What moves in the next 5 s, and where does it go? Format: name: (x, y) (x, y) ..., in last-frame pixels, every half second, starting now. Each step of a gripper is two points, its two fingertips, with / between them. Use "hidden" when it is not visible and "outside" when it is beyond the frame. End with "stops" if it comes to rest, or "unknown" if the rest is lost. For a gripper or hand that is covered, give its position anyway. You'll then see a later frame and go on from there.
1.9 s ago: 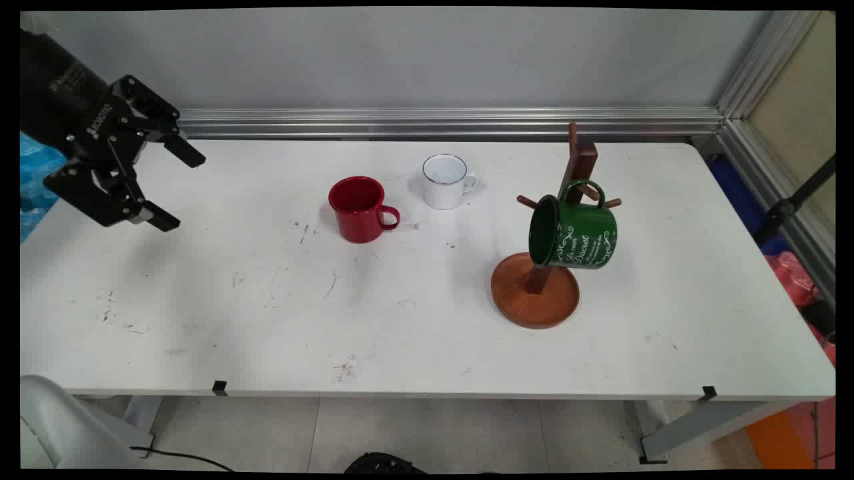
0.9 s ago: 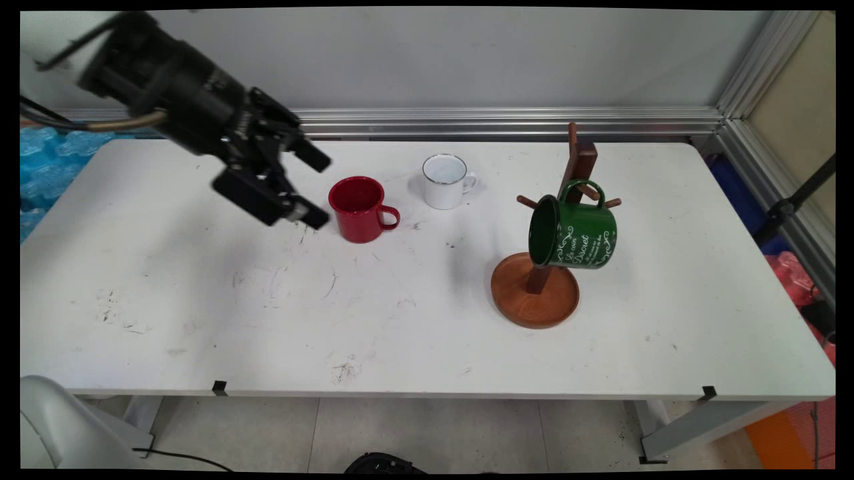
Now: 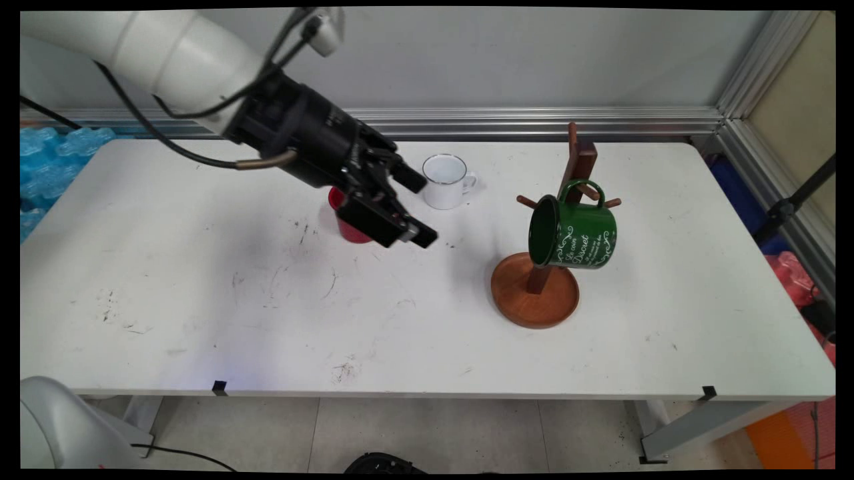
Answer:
green mug with white lettering: (574, 231) (574, 231) (574, 231) (574, 231) (574, 231) (574, 231) (574, 231) (575, 231) (581, 232) (588, 231) (596, 231)
black two-finger gripper: (432, 240)/(423, 187) (475, 247)/(459, 196) (511, 260)/(492, 209) (536, 263)/(514, 214) (560, 266)/(536, 221) (578, 269)/(554, 226) (589, 269)/(567, 231) (591, 263)/(576, 240) (590, 258)/(584, 248) (597, 258)/(590, 249) (603, 259)/(597, 249)

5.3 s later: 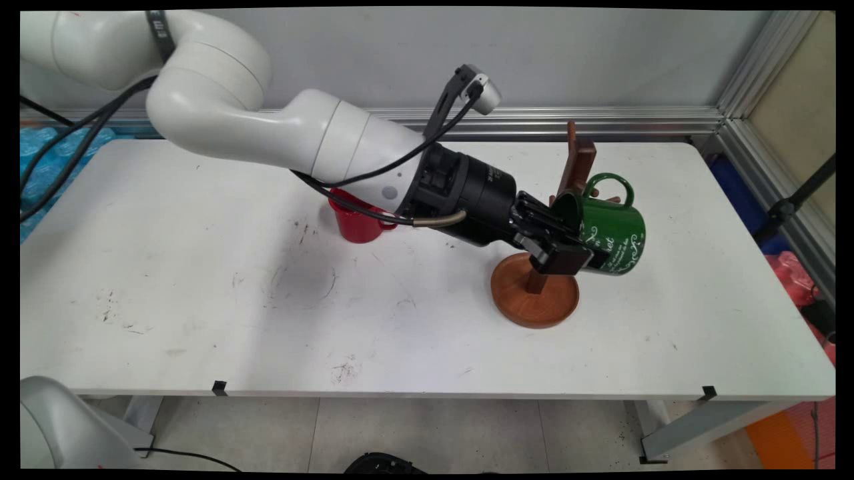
green mug with white lettering: (600, 231) (587, 225) (574, 219) (534, 220) (470, 229) (420, 225) (379, 222) (346, 228) (333, 243) (331, 264) (336, 274)
black two-finger gripper: (607, 260)/(602, 249) (591, 255)/(587, 245) (575, 251)/(572, 240) (530, 253)/(529, 242) (460, 261)/(462, 251) (409, 254)/(412, 244) (367, 247)/(370, 238) (335, 252)/(338, 243) (324, 266)/(327, 257) (323, 284)/(326, 275) (328, 294)/(331, 284)

